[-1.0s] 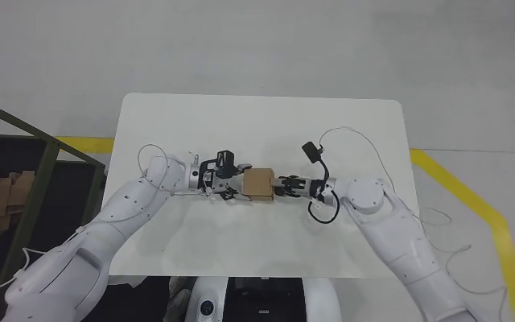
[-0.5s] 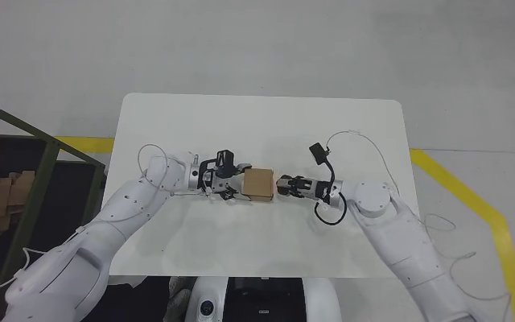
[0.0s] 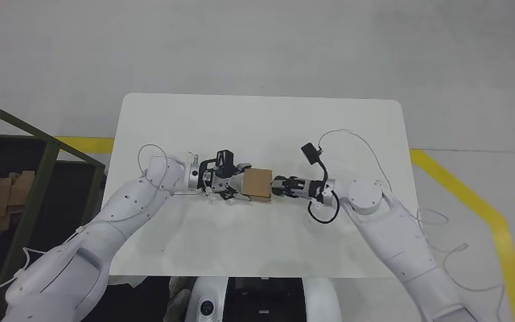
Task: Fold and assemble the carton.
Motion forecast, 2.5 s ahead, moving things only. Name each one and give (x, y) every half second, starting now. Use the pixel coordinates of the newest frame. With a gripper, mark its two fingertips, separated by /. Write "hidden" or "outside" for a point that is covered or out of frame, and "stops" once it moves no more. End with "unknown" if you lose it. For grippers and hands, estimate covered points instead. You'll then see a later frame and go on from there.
robot's left gripper: (251, 166)/(250, 201) (250, 162)/(248, 204) (243, 152)/(243, 200) (213, 121)/(223, 164) (179, 96)/(199, 133) (172, 89)/(194, 126)
robot's right gripper: (270, 183)/(270, 183) (276, 178)/(278, 180) (285, 169)/(296, 180) (310, 141)/(325, 144) (346, 105)/(369, 110) (354, 97)/(381, 103)

